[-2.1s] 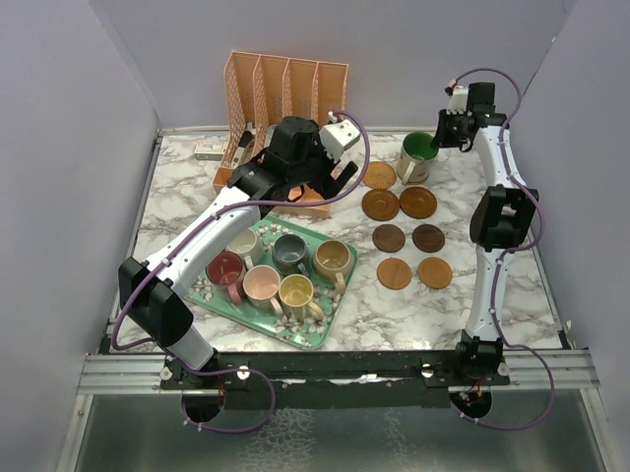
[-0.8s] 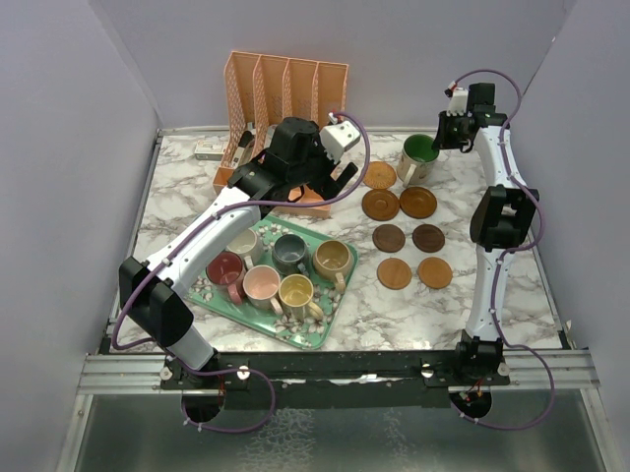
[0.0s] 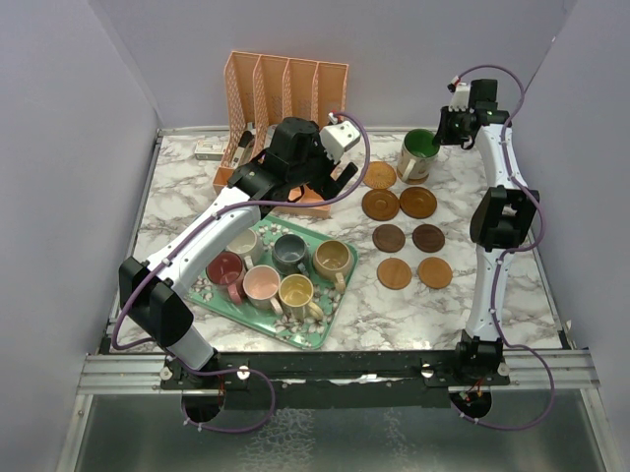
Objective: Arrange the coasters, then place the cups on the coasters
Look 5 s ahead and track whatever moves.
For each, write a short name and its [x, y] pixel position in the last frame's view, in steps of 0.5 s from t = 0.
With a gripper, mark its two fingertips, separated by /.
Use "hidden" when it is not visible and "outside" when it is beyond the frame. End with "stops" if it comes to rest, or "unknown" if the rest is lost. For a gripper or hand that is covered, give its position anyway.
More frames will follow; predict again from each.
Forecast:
dark red mug: [227, 273] [227, 273] [227, 273] [227, 273] [227, 273] [227, 273] [227, 273] [227, 273] [224, 278] [221, 258] [220, 218]
robot's left gripper: [321, 156]/[345, 183] [321, 156]/[345, 183] [321, 156]/[345, 183] [320, 156]/[345, 183] [296, 153]/[321, 180] [215, 191]/[246, 210] [206, 247]/[227, 261] [207, 268]/[219, 276] [210, 270]/[213, 271] [202, 251]/[204, 253] [204, 200]/[207, 202]
robot's right gripper: [433, 142]/[435, 142] [433, 142]/[435, 142] [432, 146]/[434, 146] [429, 146]/[435, 146] [430, 127]/[449, 125] [428, 148]/[449, 142] [420, 165]/[440, 157] [418, 169]/[438, 161] [418, 169]/[437, 162] [416, 170]/[434, 162] [396, 167]/[411, 156]

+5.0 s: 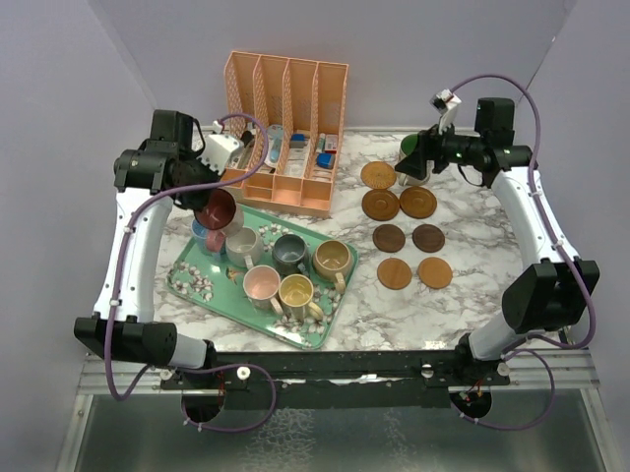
dark red mug: [219, 217] [307, 181] [334, 176] [360, 171] [363, 173] [366, 178] [378, 183] [379, 173] [378, 161] stops
robot's left gripper: [205, 199]/[208, 201] [291, 160]/[293, 162] [329, 151]/[331, 153] [343, 155]/[346, 156] [345, 155]/[348, 156] [353, 160]/[356, 161] [346, 146]/[362, 153] [321, 145]/[341, 155] [305, 142]/[328, 153] [299, 142]/[330, 157] [296, 140]/[331, 157]
robot's right gripper: [395, 167]/[410, 155] [360, 155]/[372, 141] [357, 152]/[373, 142] [364, 155]/[380, 148] [369, 159]/[379, 156] [378, 166]/[381, 165] [390, 174]/[392, 174] [393, 162]/[396, 162] [394, 154]/[397, 154] stops

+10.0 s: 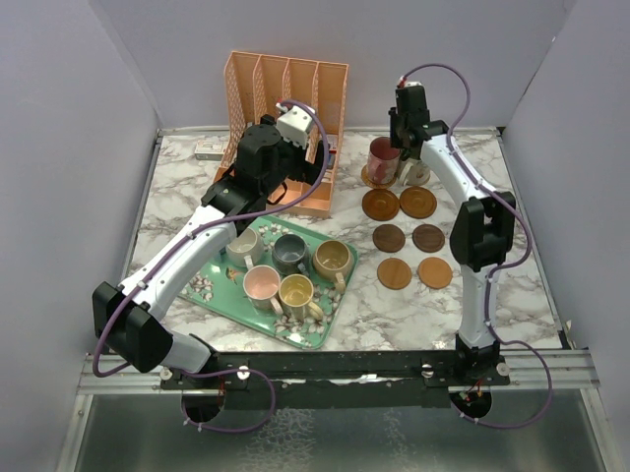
light blue mug: [212, 233] [212, 233] [212, 233] [212, 233] [212, 233] [212, 233] [212, 233] [212, 233] [210, 231] [210, 203] [270, 183]
robot's left gripper: [289, 141]/[325, 158] [283, 138]/[317, 160] [269, 183]/[295, 211] [238, 189]/[266, 213] [213, 203]/[242, 219] [209, 215]/[230, 224] [187, 219]/[202, 222] [192, 223]/[200, 224] [195, 222]/[197, 223] [187, 185]/[189, 186] [258, 160]/[260, 161]
robot's right gripper: [396, 140]/[403, 140] [404, 135]/[413, 133] [396, 165]/[414, 154] [373, 221]/[384, 198] [366, 236]/[374, 213] [366, 237]/[374, 214] [366, 237]/[374, 213] [366, 238]/[373, 214] [365, 238]/[373, 215] [364, 232]/[375, 210] [365, 224]/[367, 193]

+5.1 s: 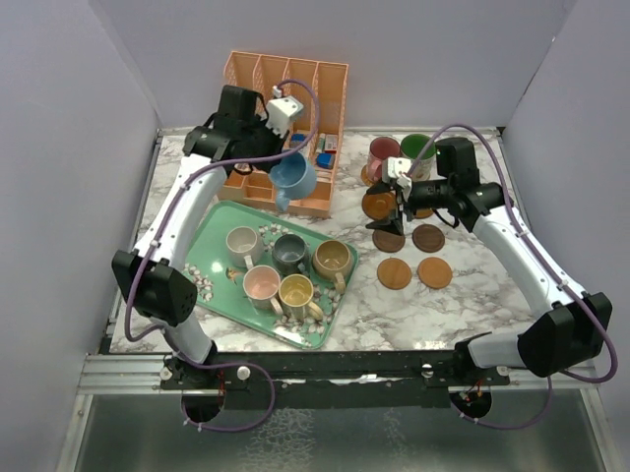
light blue mug: [292, 179] [338, 192] [360, 194] [370, 195] [376, 196] [377, 194] [395, 201] [415, 203] [421, 195] stops
robot's left gripper: [279, 158]/[281, 160] [332, 176]/[333, 178] [348, 177]/[349, 179] [355, 179]/[358, 180] [361, 175]/[364, 176] [362, 175]/[365, 176] [368, 174]/[378, 179] [349, 166]/[371, 182] [332, 162]/[359, 185] [329, 159]/[356, 183] [328, 158]/[356, 182]
robot's right gripper: [365, 225]/[365, 194] [366, 224]/[363, 192] [372, 216]/[382, 193] [377, 178]/[396, 168] [384, 175]/[398, 169] [390, 178]/[394, 177] [407, 190]/[409, 190] [433, 195]/[436, 194] [441, 186]/[444, 185] stops

